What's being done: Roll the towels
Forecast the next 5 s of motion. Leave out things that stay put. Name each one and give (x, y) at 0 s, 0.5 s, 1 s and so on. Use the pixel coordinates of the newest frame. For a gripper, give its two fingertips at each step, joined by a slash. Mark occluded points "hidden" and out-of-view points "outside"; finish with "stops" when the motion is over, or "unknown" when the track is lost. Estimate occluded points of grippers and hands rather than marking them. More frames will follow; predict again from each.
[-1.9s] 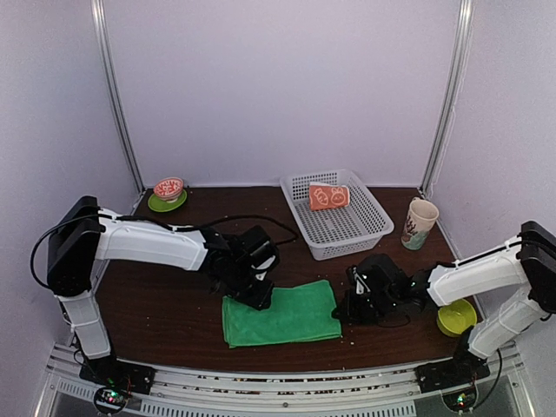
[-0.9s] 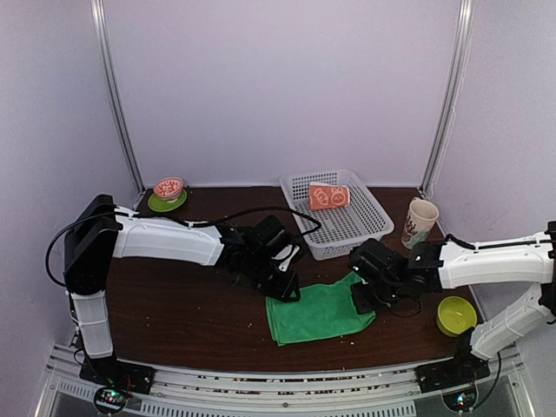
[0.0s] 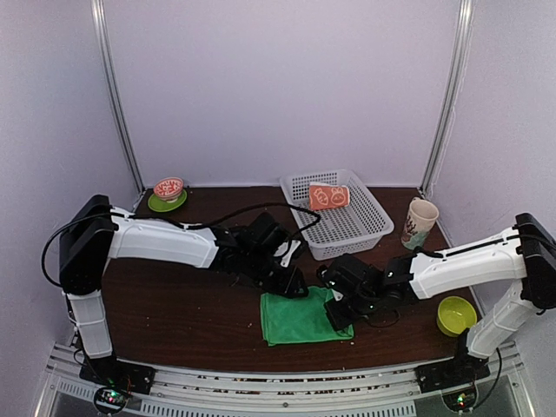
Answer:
robot's left gripper: (298, 293)/(307, 294) (305, 287)/(313, 287) (317, 294)/(324, 292) (328, 297)/(333, 293) (324, 301)/(325, 301) (319, 301)/(320, 300) (314, 300)/(315, 300) (307, 299)/(315, 298) (291, 291)/(302, 290) (285, 296)/(295, 295) (312, 284)/(318, 281)
robot's right gripper: (329, 316)/(329, 316) (326, 320)/(326, 320) (323, 321)/(324, 320) (323, 321)/(324, 320) (321, 320)/(333, 314) (342, 310)/(355, 309) (333, 318)/(346, 320) (334, 316)/(337, 316) (345, 303)/(347, 302) (341, 301)/(343, 300) (338, 301)/(341, 300)

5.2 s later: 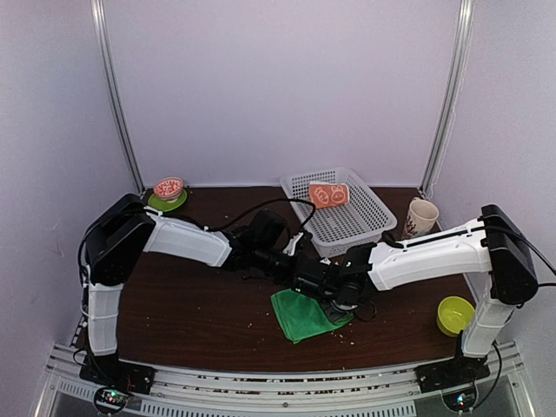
robot's left gripper: (318, 283)/(322, 281) (314, 291)/(315, 290) (312, 294)/(313, 293) (313, 294)/(314, 294) (308, 295)/(314, 293) (281, 296)/(292, 293) (278, 297)/(288, 294) (280, 298)/(290, 295) (287, 289)/(296, 286) (298, 287)/(306, 284) (296, 292)/(299, 291)
robot's right gripper: (338, 301)/(341, 300) (330, 303)/(335, 300) (321, 299)/(336, 295) (327, 305)/(343, 305) (321, 302)/(323, 301) (338, 298)/(340, 296) (326, 309)/(331, 305) (312, 311)/(325, 302) (303, 322)/(316, 312) (300, 322)/(313, 313) (296, 324)/(313, 312)

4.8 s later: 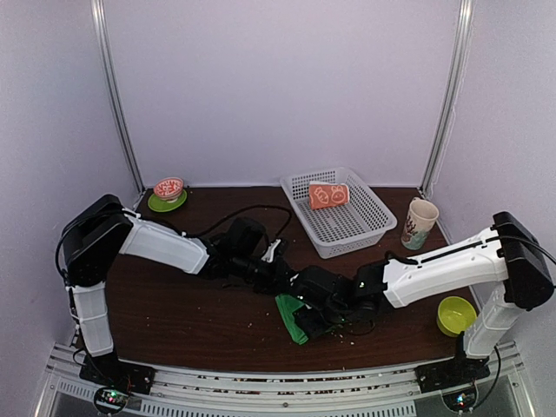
robot's left gripper: (298, 289)/(302, 287) (296, 294)/(297, 293) (292, 299)/(293, 298) (281, 304)/(287, 302) (261, 310)/(268, 308) (271, 300)/(277, 298) (286, 304)/(290, 301) (290, 295)/(294, 292) (292, 299)/(294, 298) stops
robot's right gripper: (296, 324)/(312, 313) (310, 298)/(328, 291) (311, 308)/(328, 306) (309, 312)/(313, 311) (308, 311)/(312, 308) (310, 311)/(313, 307) (312, 311)/(315, 308) (311, 312)/(314, 309) (295, 320)/(308, 308) (315, 301)/(332, 298) (302, 311)/(316, 312)

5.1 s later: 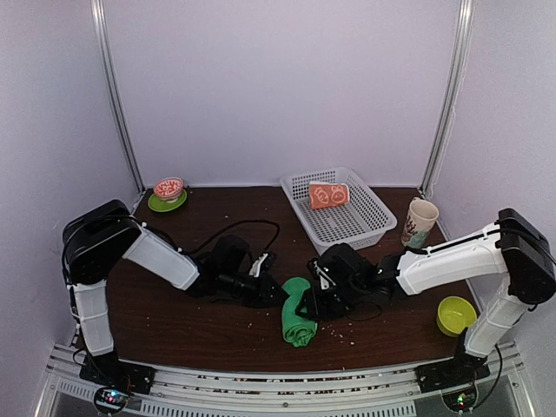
green towel: (299, 312) (297, 312) (298, 313) (299, 314) (298, 314) (297, 314) (297, 315) (298, 314) (321, 293) (345, 203) (344, 179)
robot's left gripper: (287, 302)/(290, 301) (269, 303)/(273, 302) (288, 295)/(292, 294) (294, 296)/(296, 295) (294, 296)/(297, 295) (294, 296)/(296, 295) (294, 296)/(296, 295) (293, 296)/(295, 296) (275, 270)/(279, 269) (255, 256)/(260, 256) (263, 275)/(267, 274)
robot's right gripper: (297, 313)/(311, 313) (297, 315)/(312, 314) (296, 316)/(311, 314) (296, 310)/(324, 309) (291, 312)/(322, 317) (285, 307)/(316, 313) (281, 316)/(310, 319) (291, 322)/(297, 321) (314, 303)/(320, 301) (353, 180)/(359, 179) (340, 176)/(345, 179)

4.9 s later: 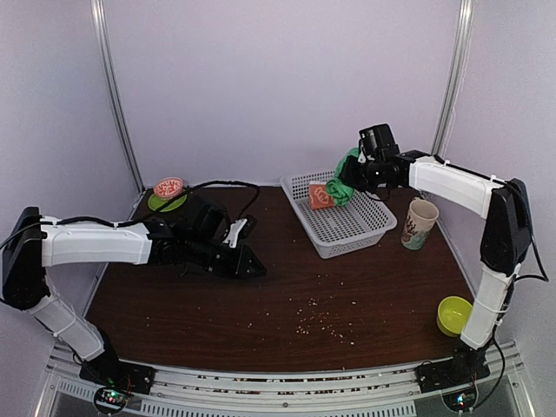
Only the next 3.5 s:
green towel: (346, 177) (336, 188) (331, 195) (332, 201) (333, 207) (336, 208) stops
robot's left gripper: (261, 272)/(266, 272) (266, 270)/(270, 269) (262, 270)/(266, 269) (261, 270)/(265, 270) (261, 270)/(265, 270) (263, 269)/(266, 268) (263, 269)/(266, 268) (235, 245)/(243, 244)
robot's right gripper: (341, 177)/(346, 179) (336, 181)/(339, 186) (331, 189)/(334, 193) (328, 197)/(333, 205) (323, 193)/(341, 214) (334, 176)/(350, 195) (339, 182)/(349, 193) (333, 144)/(357, 162)

